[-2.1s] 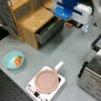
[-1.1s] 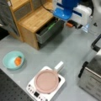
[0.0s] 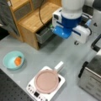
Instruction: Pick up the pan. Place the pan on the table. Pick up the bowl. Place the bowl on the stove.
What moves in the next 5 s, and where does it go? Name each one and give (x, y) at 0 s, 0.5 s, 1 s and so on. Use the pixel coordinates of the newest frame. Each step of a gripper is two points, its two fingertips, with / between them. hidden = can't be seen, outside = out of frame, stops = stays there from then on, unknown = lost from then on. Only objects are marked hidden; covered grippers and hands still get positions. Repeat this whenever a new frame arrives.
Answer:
robot gripper: (60, 35)/(76, 43) (58, 42)/(72, 52) (55, 47)/(69, 57) (53, 52)/(66, 62) (51, 57)/(63, 68) (53, 61)/(64, 71) (53, 63)/(64, 74) (53, 63)/(64, 74) (53, 63)/(64, 74) (55, 66)/(62, 72) (57, 67)/(60, 70)

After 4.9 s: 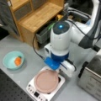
pink pan with white handle: (48, 80) (48, 77) (49, 69) (55, 61) (62, 53) (64, 51) (64, 53) (64, 55) (63, 55) (63, 56) (63, 56)
robot gripper: (57, 68)/(60, 71) (57, 65)/(61, 67) (58, 57)/(62, 59) (63, 48)/(66, 50) (69, 41)/(72, 43) (71, 40)/(75, 42) (71, 43)/(74, 45) (71, 45)/(74, 47) (70, 46)/(73, 48) (66, 44)/(76, 49) (66, 40)/(77, 46)

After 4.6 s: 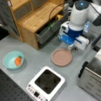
robot gripper: (65, 43)/(76, 49) (66, 39)/(78, 46) (67, 35)/(79, 42) (65, 29)/(78, 37) (60, 26)/(75, 33) (54, 26)/(69, 34) (47, 27)/(62, 36) (29, 32)/(44, 41) (10, 36)/(25, 46) (2, 39)/(16, 49) (0, 43)/(12, 53)

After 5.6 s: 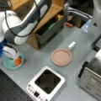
turquoise bowl: (14, 60) (14, 60) (14, 60) (14, 60) (14, 60) (14, 60) (14, 60) (14, 61) (14, 61) (15, 60) (17, 63)
orange toy carrot: (18, 61) (18, 61) (18, 61) (18, 61) (18, 61) (18, 61) (18, 61) (19, 61) (19, 62) (20, 61) (22, 64)
robot gripper: (1, 50)/(12, 59) (1, 50)/(12, 59) (1, 49)/(12, 58) (2, 50)/(13, 59) (2, 51)/(13, 60) (2, 52)/(13, 61) (4, 54)/(11, 60) (6, 57)/(9, 60) (6, 57)/(9, 59) (7, 56)/(9, 58) (9, 58)/(11, 60)

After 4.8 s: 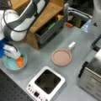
turquoise bowl: (15, 60) (19, 67) (26, 78) (34, 85) (41, 81) (44, 79) (46, 78) (48, 77) stops
orange toy carrot: (20, 61) (24, 69) (32, 81) (40, 88) (45, 85) (49, 83) (50, 82) (51, 81) stops
robot gripper: (7, 56)/(9, 58) (11, 62)/(13, 64) (18, 71)/(20, 73) (26, 76)/(27, 78) (33, 73)/(34, 75) (37, 71)/(39, 73) (38, 70)/(41, 73) (40, 70)/(43, 72) (38, 67)/(45, 75) (38, 65)/(47, 75) (40, 59)/(50, 70)

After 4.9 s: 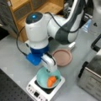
robot gripper: (39, 60)/(48, 71) (44, 53)/(55, 63) (50, 46)/(62, 56) (56, 42)/(70, 51) (60, 38)/(74, 47) (65, 34)/(78, 42) (67, 34)/(80, 41) (66, 37)/(78, 44) (66, 40)/(78, 47) (66, 42)/(77, 48) (66, 43)/(77, 49)

